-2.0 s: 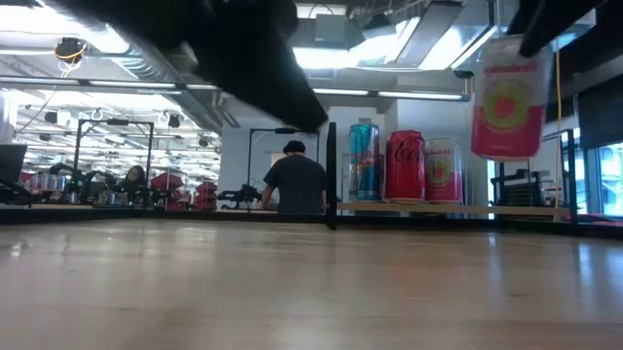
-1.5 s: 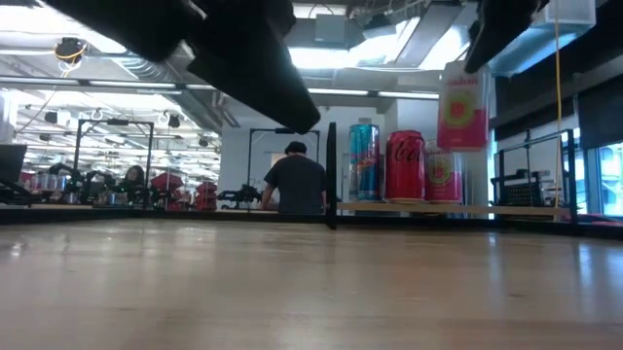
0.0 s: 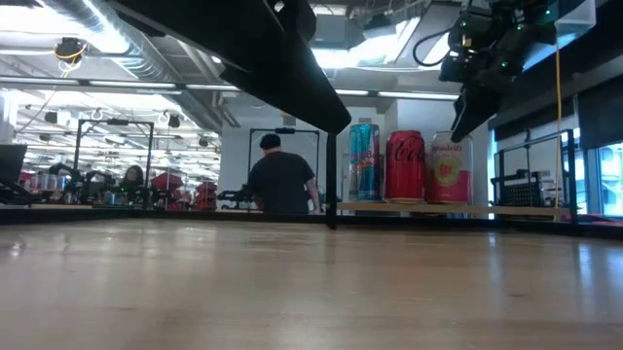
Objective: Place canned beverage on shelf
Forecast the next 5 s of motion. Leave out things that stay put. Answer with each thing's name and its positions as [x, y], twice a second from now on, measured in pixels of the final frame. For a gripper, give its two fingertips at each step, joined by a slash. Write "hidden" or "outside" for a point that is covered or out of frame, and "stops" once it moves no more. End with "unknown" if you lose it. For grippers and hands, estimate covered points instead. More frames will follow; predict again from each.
robot's left gripper: [347, 125]/[283, 58] [346, 124]/[280, 57] [347, 124]/[295, 45] [352, 114]/[300, 19] [354, 115]/[307, 25] [354, 115]/[307, 25] [386, 87]/outside [182, 103]/[128, 10] outside outside outside
robot's right gripper: [453, 143]/[449, 145] [448, 137]/[445, 139] [452, 97]/[454, 110] [474, 152]/[484, 146] [461, 150]/[472, 141] [467, 149]/[478, 137] [460, 100]/[452, 122] outside/[471, 35] outside outside outside

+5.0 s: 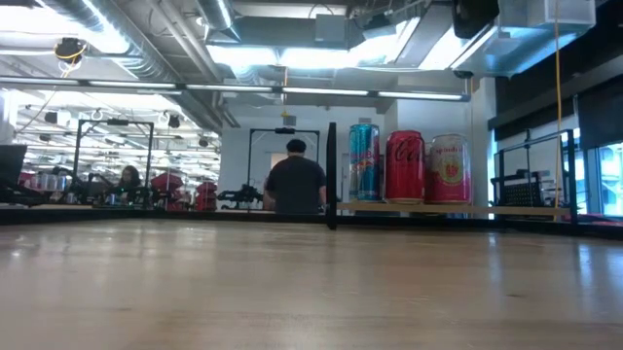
red strawberry Fanta can: hidden hidden hidden hidden hidden hidden hidden [34, 12] [273, 100] [380, 143] [409, 152]
robot's left gripper: outside outside outside outside outside outside outside outside [317, 173]/[348, 162] [424, 179]/[439, 161] [423, 145]/[461, 114]
robot's right gripper: outside outside outside outside outside outside outside outside outside/[444, 1] outside/[451, 17] [514, 1]/[434, 43]

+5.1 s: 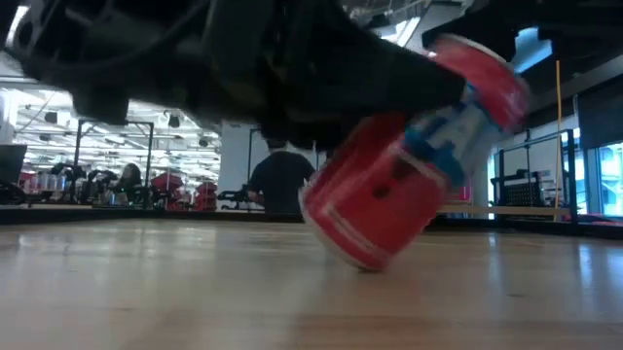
red strawberry Fanta can: [414, 154] [469, 216] [474, 215] [459, 184] [445, 153] [436, 135] hidden hidden hidden hidden [393, 12]
robot's left gripper: [421, 128]/[458, 94] [407, 132]/[436, 99] [395, 199]/[427, 203] [420, 202]/[456, 206] [403, 178]/[426, 186] [373, 121]/[398, 119] outside outside outside outside outside
robot's right gripper: [487, 16]/[425, 48] [450, 60]/[404, 80] [457, 49]/[408, 74] [459, 63]/[410, 85] [481, 24]/[426, 59] outside/[495, 43] [484, 77]/[447, 100] outside outside outside outside

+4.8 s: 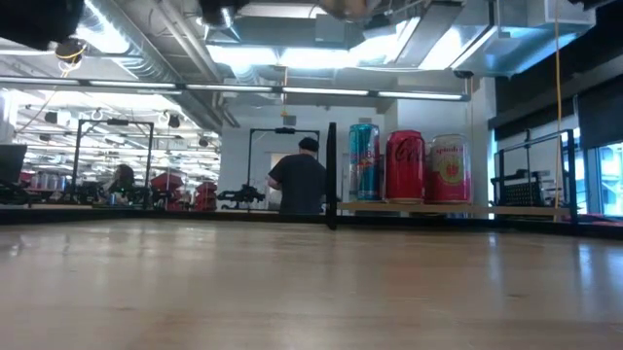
red strawberry Fanta can: [350, 0] [458, 29] [458, 95] [457, 154] [453, 181] [455, 185] [455, 184] [457, 182] [504, 100] [501, 105] [485, 140]
robot's left gripper: outside [278, 40]/[298, 4] [295, 81]/[316, 53] [301, 78]/[316, 45] stops
robot's right gripper: outside [437, 3]/[434, 16] [463, 56]/[456, 73] [426, 153]/[415, 162] [427, 174]/[410, 179] [435, 123]/[417, 137] [450, 165]/[437, 173] [452, 171]/[440, 175] [505, 84]/[501, 94] [496, 99]/[505, 101] [477, 136]/[490, 137]

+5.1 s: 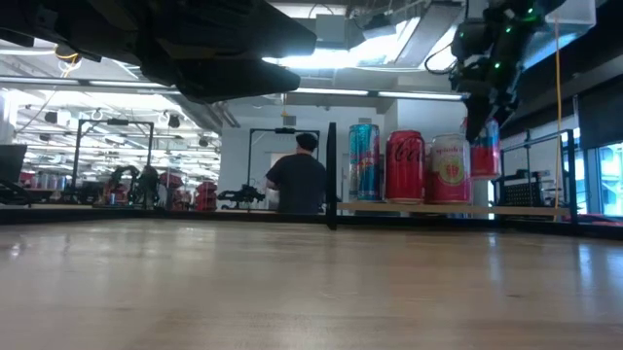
red strawberry Fanta can: [482, 148] [480, 159] [478, 170] stops
robot's left gripper: [301, 80]/[313, 46] [298, 77]/[309, 41] [298, 78]/[309, 42] [299, 78]/[309, 42] [299, 78]/[309, 42] [301, 75]/[307, 34] [303, 74]/[306, 30] [301, 72]/[303, 27] [301, 72]/[303, 27] [301, 72]/[303, 27] [303, 65]/[306, 14]
robot's right gripper: [471, 141]/[483, 143] [470, 161]/[483, 163] [466, 163]/[480, 166] [469, 166]/[486, 168] [496, 104]/[512, 118] [576, 90]/[584, 108] outside outside outside outside outside

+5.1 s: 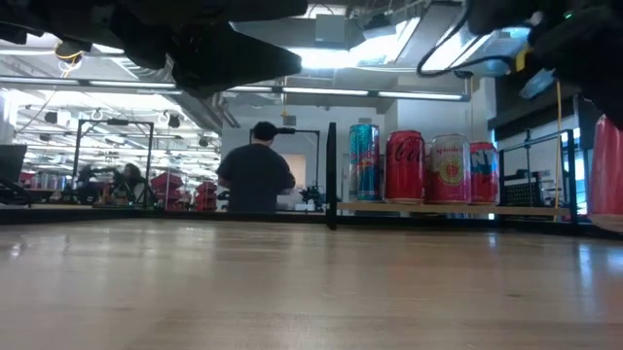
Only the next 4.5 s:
red strawberry Fanta can: [621, 172] [597, 182] [588, 182] [585, 185] [587, 186] [588, 186] [588, 187] [588, 187] [588, 187] [575, 187]
robot's left gripper: [304, 63]/[307, 9] [306, 57]/outside [306, 57]/outside [306, 58]/outside [306, 57]/outside [306, 55]/outside stops
robot's right gripper: outside [586, 156]/[608, 161] [576, 150]/[601, 158] [577, 139]/[604, 153] [583, 124]/[606, 136] [606, 95]/[580, 106] [609, 75]/[564, 90] [613, 97]/[559, 105] [616, 147]/[560, 143] [591, 160]/[548, 159]

